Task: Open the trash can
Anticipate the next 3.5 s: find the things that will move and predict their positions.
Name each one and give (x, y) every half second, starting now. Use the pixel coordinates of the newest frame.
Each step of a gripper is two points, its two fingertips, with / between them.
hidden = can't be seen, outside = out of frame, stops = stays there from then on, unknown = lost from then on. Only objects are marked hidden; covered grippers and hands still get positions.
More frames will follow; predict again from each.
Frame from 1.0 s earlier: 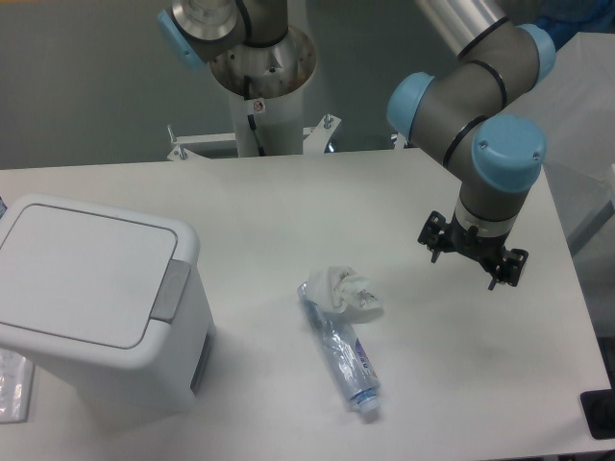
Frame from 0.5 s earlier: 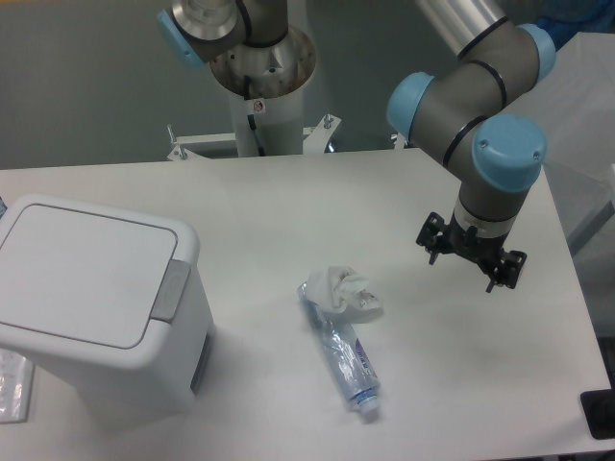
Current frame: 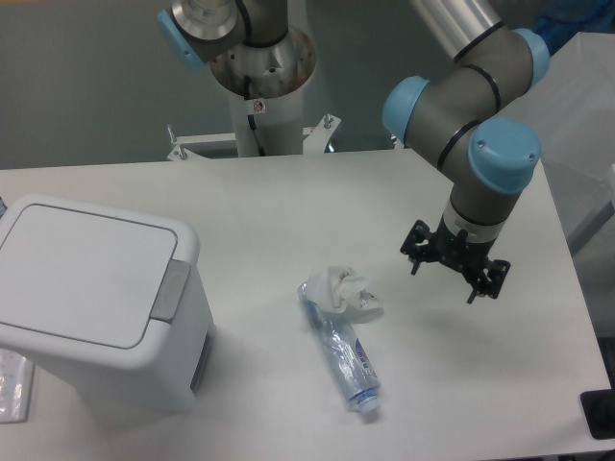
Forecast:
white trash can lid: (85, 275) (85, 275) (85, 275) (85, 275) (66, 262) (33, 240) (11, 228) (10, 236)
gripper: (470, 296)/(419, 269) (438, 327)/(378, 313) (350, 359)/(275, 347) (295, 334)/(217, 323) (257, 306)/(184, 292) (252, 315)/(180, 301) (248, 314)/(175, 300) (301, 328)/(225, 312)

